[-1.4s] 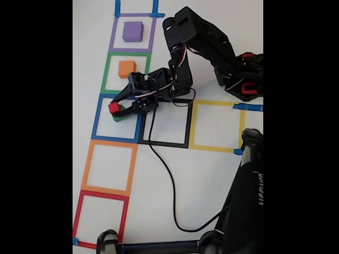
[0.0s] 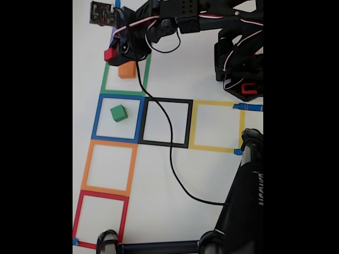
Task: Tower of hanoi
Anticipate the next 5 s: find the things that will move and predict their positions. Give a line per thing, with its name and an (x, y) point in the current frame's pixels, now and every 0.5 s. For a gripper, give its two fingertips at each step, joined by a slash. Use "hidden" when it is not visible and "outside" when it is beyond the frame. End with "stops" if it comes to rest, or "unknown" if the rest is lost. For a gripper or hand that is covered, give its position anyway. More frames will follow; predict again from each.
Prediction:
small red cube: (111, 55) (116, 38) (122, 21) (124, 12) (126, 17) (130, 24) (129, 26) stops
black robot gripper: (110, 49)/(109, 63) (116, 32)/(114, 45) (122, 15)/(120, 27) (126, 7)/(122, 18) (129, 12)/(123, 24) (132, 19)/(126, 30) (130, 20)/(124, 31) (128, 17)/(122, 30) (127, 14)/(119, 29) (130, 5)/(129, 20) (140, 18)/(141, 37)

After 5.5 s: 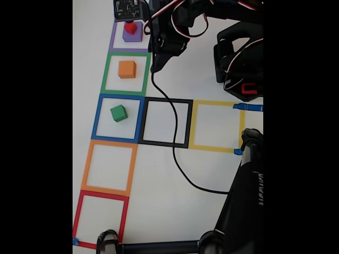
green cube: (119, 113) (119, 113) (119, 113) (119, 113) (119, 113) (119, 113) (119, 113) (118, 112) (115, 110) (107, 95) (120, 48)
black robot gripper: (149, 49)/(152, 71) (133, 72)/(140, 103) (128, 85)/(137, 115) (120, 89)/(128, 119) (115, 97)/(125, 127) (113, 102)/(123, 131) (114, 104)/(121, 127) (116, 105)/(120, 122) (115, 103)/(117, 119) (108, 86)/(109, 105) (122, 37)/(122, 60)

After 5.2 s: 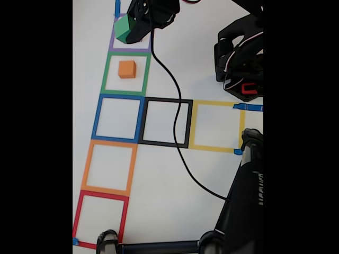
green cube: (125, 29) (124, 39) (123, 50) (123, 56) (124, 59) (125, 62) stops
black robot gripper: (128, 17)/(127, 42) (127, 29)/(125, 51) (126, 41)/(122, 59) (127, 48)/(122, 65) (127, 51)/(123, 67) (127, 54)/(123, 70) (122, 53)/(119, 72) (120, 38)/(118, 59) (123, 2)/(126, 24) outside outside

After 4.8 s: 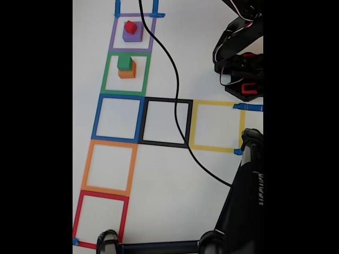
small red cube: (130, 28) (130, 28) (130, 28) (130, 28) (130, 28) (130, 27) (130, 26) (126, 22) (122, 15) (125, 2) (128, 4)
black robot gripper: outside (133, 2)/(125, 22) (126, 6)/(115, 26) (134, 12)/(122, 33) (132, 19)/(122, 40) (133, 19)/(124, 36) (133, 20)/(125, 33) (129, 17)/(123, 28) (125, 10)/(119, 21) (128, 0)/(126, 8) (130, 0)/(128, 13)

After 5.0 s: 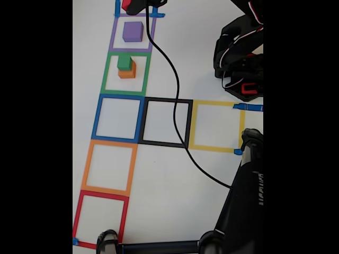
small red cube: (128, 4) (123, 44) (123, 49) (122, 53) (122, 57) stops
black robot gripper: (130, 0)/(128, 13) (125, 36)/(121, 51) (124, 41)/(120, 55) (124, 46)/(120, 59) (123, 50)/(119, 63) (122, 49)/(118, 65) (115, 43)/(112, 64) (129, 1)/(128, 25) outside (147, 0)/(138, 9) (145, 0)/(130, 31)

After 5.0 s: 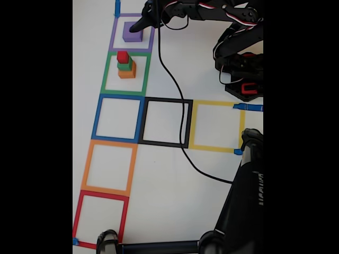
black robot gripper: (145, 0)/(130, 31) (141, 2)/(128, 36) (140, 10)/(125, 42) (139, 14)/(124, 46) (137, 17)/(124, 49) (137, 19)/(124, 49) (137, 19)/(125, 47) (136, 20)/(124, 43) (135, 21)/(123, 41) stops

